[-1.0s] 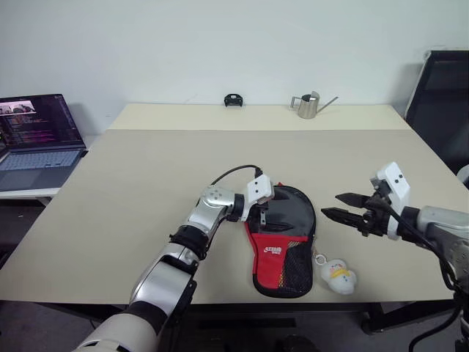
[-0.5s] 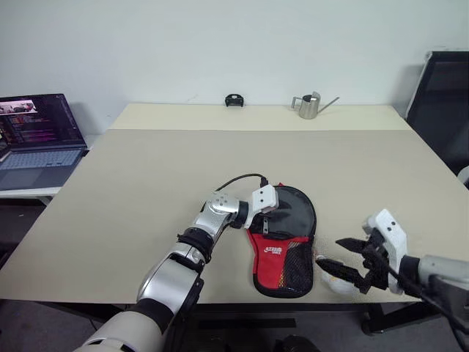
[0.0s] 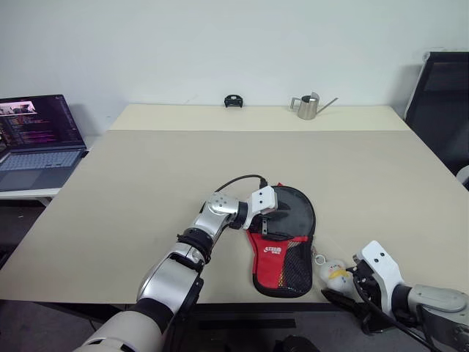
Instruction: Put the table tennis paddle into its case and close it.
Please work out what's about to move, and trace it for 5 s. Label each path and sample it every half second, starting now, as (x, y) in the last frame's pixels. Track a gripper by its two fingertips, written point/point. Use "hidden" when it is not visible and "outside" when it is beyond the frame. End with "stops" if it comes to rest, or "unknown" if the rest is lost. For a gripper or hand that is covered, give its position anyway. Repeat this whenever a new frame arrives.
white plush zipper charm: (338, 276) (339, 274) (355, 237) (367, 249) (347, 282) (336, 314) (315, 346) (305, 341) (291, 332) (291, 316) (293, 317)
left gripper: (294, 237)/(290, 208) (294, 237)/(290, 208) (293, 238)/(289, 209) (294, 241)/(290, 213) (296, 244)/(292, 215) (296, 246)/(292, 217) (297, 248)/(294, 218) (298, 248)/(295, 219) (287, 242)/(282, 214) (258, 229)/(250, 202) (235, 223)/(220, 198)
right gripper: (321, 290)/(344, 270) (321, 279)/(341, 266) (344, 243)/(354, 235) (355, 257)/(365, 248) (338, 292)/(348, 280) (327, 326)/(337, 311) (307, 348)/(316, 339) (297, 351)/(309, 331) (302, 305)/(311, 273) (317, 211)/(332, 195) (336, 197)/(349, 182)

